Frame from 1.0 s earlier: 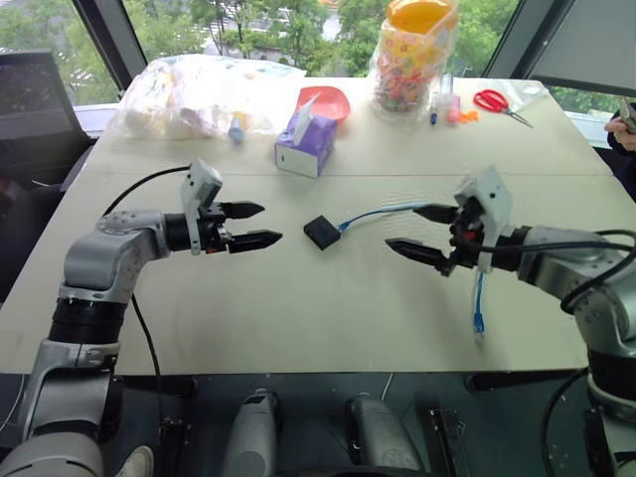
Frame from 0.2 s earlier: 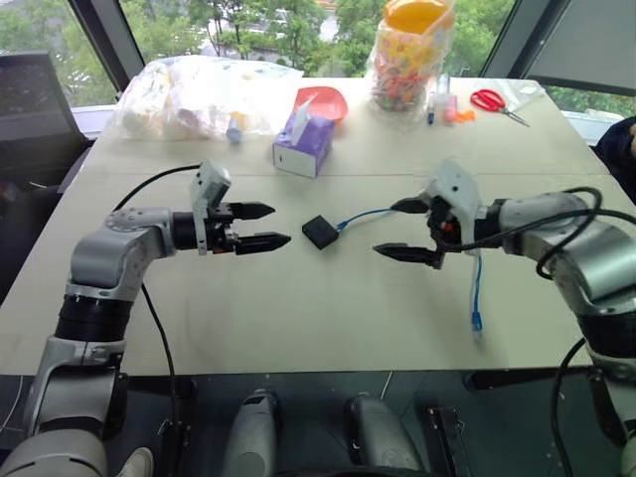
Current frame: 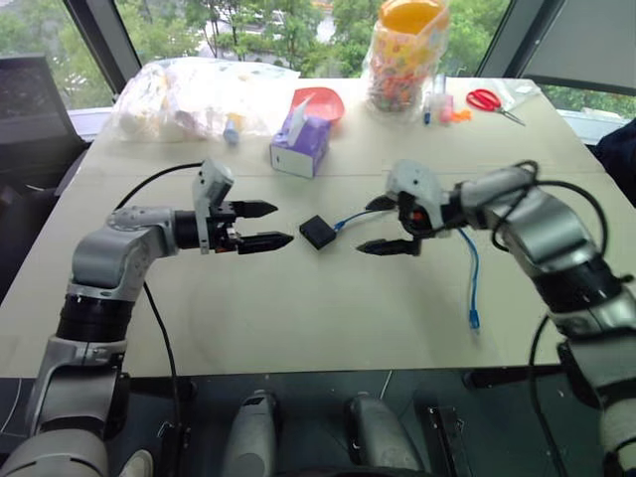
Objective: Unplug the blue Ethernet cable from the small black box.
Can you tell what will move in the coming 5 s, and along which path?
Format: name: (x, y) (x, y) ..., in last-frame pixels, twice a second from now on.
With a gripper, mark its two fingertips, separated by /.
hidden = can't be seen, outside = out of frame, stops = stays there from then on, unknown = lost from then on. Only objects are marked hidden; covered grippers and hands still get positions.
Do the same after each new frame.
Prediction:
small black box: (317, 233) (318, 232) (310, 234) (321, 194) (336, 154) (322, 175) (313, 188) (306, 197) (294, 204) (296, 197) (297, 196)
blue Ethernet cable: (446, 231) (446, 231) (438, 233) (442, 230) (447, 228) (442, 235) (439, 240) (436, 242) (424, 244) stops
left gripper: (278, 208)/(294, 237) (276, 215)/(295, 247) (269, 219)/(291, 250) (266, 203)/(290, 231) (274, 181)/(298, 202) (304, 178)/(321, 200) (314, 180)/(325, 198) (307, 189)/(311, 198) (295, 197)/(299, 205) (298, 187)/(302, 196) (299, 187)/(303, 195)
right gripper: (365, 207)/(356, 248) (347, 215)/(342, 247) (333, 221)/(329, 240) (345, 205)/(343, 209) (362, 174)/(359, 178) (351, 183)/(348, 189) (345, 187)/(342, 198) (342, 184)/(336, 207) (340, 168)/(332, 211) (331, 186)/(322, 208) (326, 192)/(320, 209)

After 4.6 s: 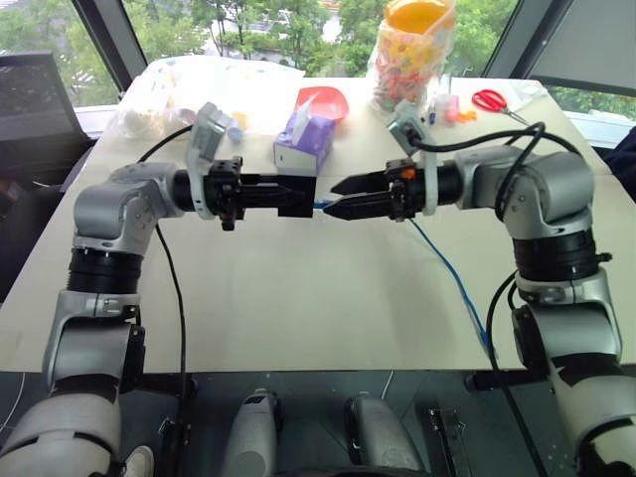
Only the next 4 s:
small black box: (296, 197) (297, 196) (298, 196) (299, 196) (296, 196) (307, 202) (321, 213) (331, 229) (312, 225)
blue Ethernet cable: (423, 241) (424, 241) (426, 241) (427, 243) (428, 250) (444, 250) (461, 251) (466, 254) (467, 258)
left gripper: (298, 187)/(302, 196) (299, 186)/(304, 195) (300, 186)/(305, 195) (301, 186)/(306, 195) (299, 186)/(303, 195) (309, 194)/(313, 204) (322, 208)/(326, 218) (333, 226)/(339, 238) (311, 219)/(320, 233)
right gripper: (329, 190)/(322, 210) (325, 192)/(320, 209) (322, 195)/(317, 207) (320, 197)/(316, 207) (321, 201)/(315, 209) (336, 200)/(332, 206) (354, 199)/(351, 203) (373, 197)/(363, 206) (415, 204)/(378, 224)

